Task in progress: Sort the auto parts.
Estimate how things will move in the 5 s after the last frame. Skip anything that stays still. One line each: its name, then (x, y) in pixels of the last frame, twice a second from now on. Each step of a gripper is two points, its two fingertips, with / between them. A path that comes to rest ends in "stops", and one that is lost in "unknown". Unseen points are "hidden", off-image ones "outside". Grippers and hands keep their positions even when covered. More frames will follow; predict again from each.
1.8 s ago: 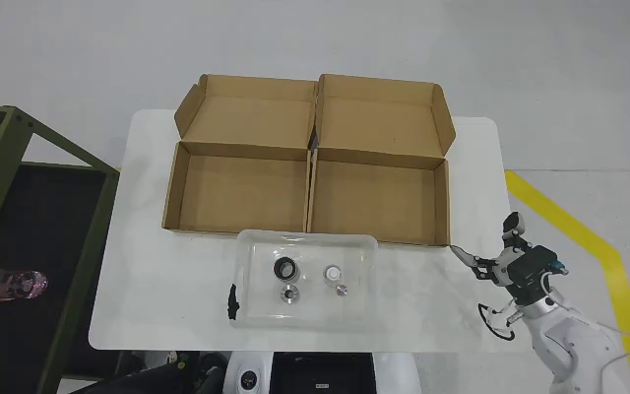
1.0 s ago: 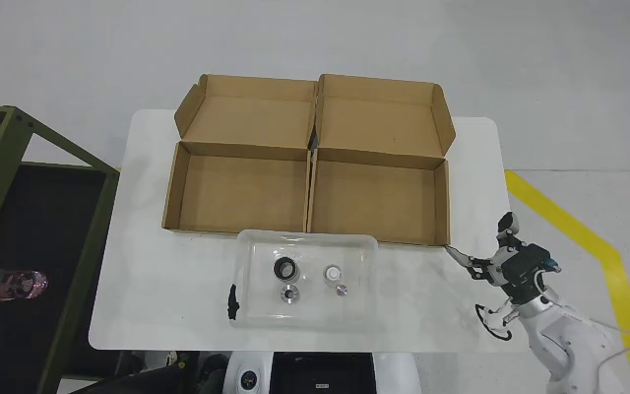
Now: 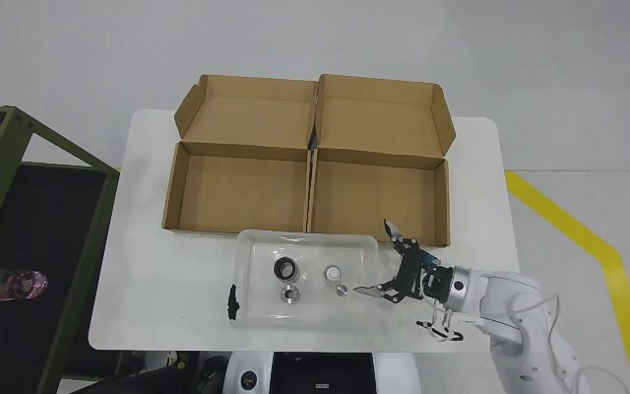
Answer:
white plastic dropper bottle: (333, 274) (333, 274) (333, 274) (332, 274) (332, 274) (326, 264) (326, 232) (334, 202) (340, 178) stops
robot's right gripper: (354, 293)/(378, 224) (328, 311)/(344, 239) (321, 315)/(333, 248) (321, 290)/(327, 259) (318, 284)/(322, 264) (311, 275)/(315, 252) (315, 245)/(322, 220) (330, 201)/(340, 179) (330, 182)/(340, 164) (331, 178)/(341, 163) (324, 188)/(345, 156)

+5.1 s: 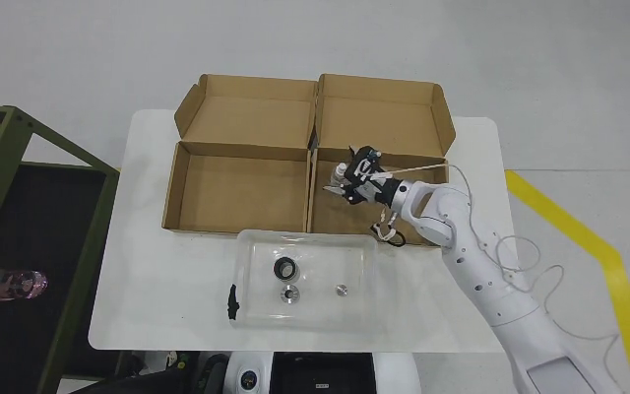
small silver-capped vial: (342, 291) (342, 291) hidden hidden hidden (341, 291) (341, 291) (335, 283) (322, 266) (329, 237) (349, 213)
robot's right gripper: (323, 192)/(349, 151) (327, 222)/(354, 159) (325, 281)/(337, 207) (329, 316)/(331, 243) (337, 321)/(336, 253) (338, 316)/(335, 261) (339, 295)/(338, 277) (332, 293)/(331, 284) (318, 274)/(319, 264) (325, 242)/(328, 232) (345, 220)/(350, 210)

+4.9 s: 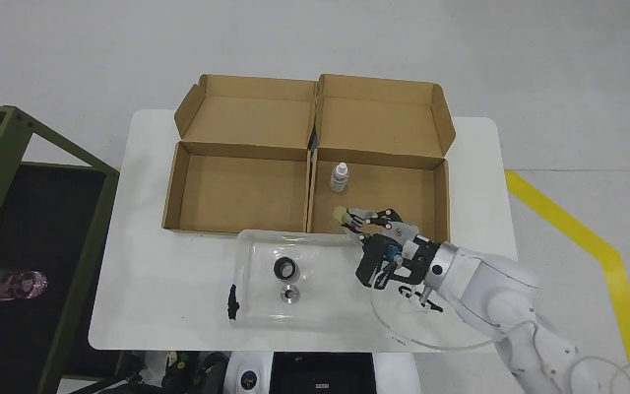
small silver-capped vial: (345, 217) (363, 198) (363, 191) (363, 185) stops
robot's right gripper: (342, 223)/(347, 212) (360, 204)/(365, 194) (360, 198)/(364, 190) (362, 192)/(365, 184) (359, 193)/(364, 181) (354, 195)/(366, 169) (334, 228)/(347, 192) (296, 274)/(303, 236) (283, 290)/(288, 251) (281, 292)/(287, 248) (279, 286)/(285, 245)

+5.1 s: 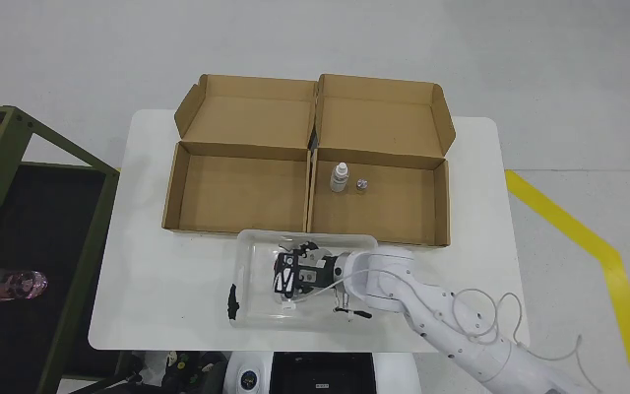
black cylindrical sleeve: (286, 270) hidden (274, 265) (274, 258) (289, 224) (286, 201) (279, 182) (278, 178) stops
robot's right gripper: (279, 284)/(285, 244) (278, 283)/(282, 251) (268, 281)/(271, 253) (266, 275)/(271, 244) (277, 243)/(285, 210) (280, 209)/(291, 178) (269, 196)/(279, 169) (268, 186)/(279, 163) (270, 184)/(280, 162) (270, 187)/(281, 162) (260, 195)/(277, 152)

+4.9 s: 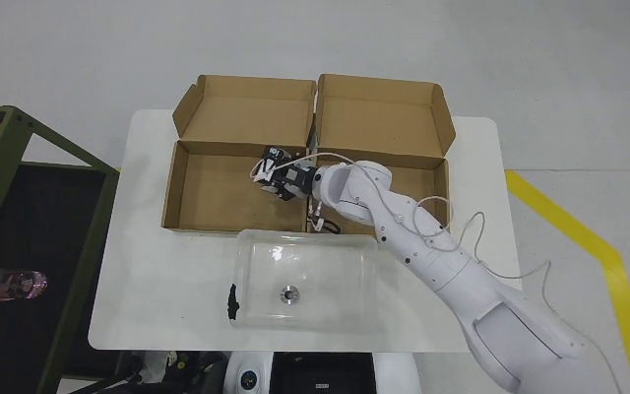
silver metal bushing: (289, 295) (289, 295) (289, 295) hidden hidden hidden hidden hidden hidden (268, 259) (269, 225)
robot's right gripper: (263, 192)/(279, 153) (257, 220)/(272, 168) (261, 273)/(270, 213) (271, 305)/(274, 245) (285, 314)/(284, 260) (286, 314)/(284, 269) (286, 307)/(285, 282) (280, 302)/(279, 284) (269, 290)/(269, 271) (260, 270)/(262, 249) (259, 234)/(264, 214)

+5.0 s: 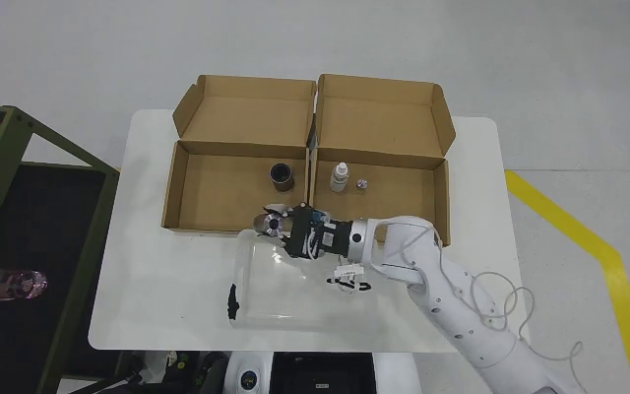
silver metal bushing: (269, 225) (267, 204) (268, 201) (271, 202) (274, 204) stops
robot's right gripper: (259, 234)/(264, 214) (258, 212)/(264, 193) (258, 207)/(263, 190) (263, 209)/(266, 193) (269, 212)/(272, 197) (272, 216)/(275, 197) (266, 217)/(270, 191) (259, 205)/(263, 176) (270, 210)/(278, 176) (319, 203)/(338, 165) (388, 200)/(417, 165)

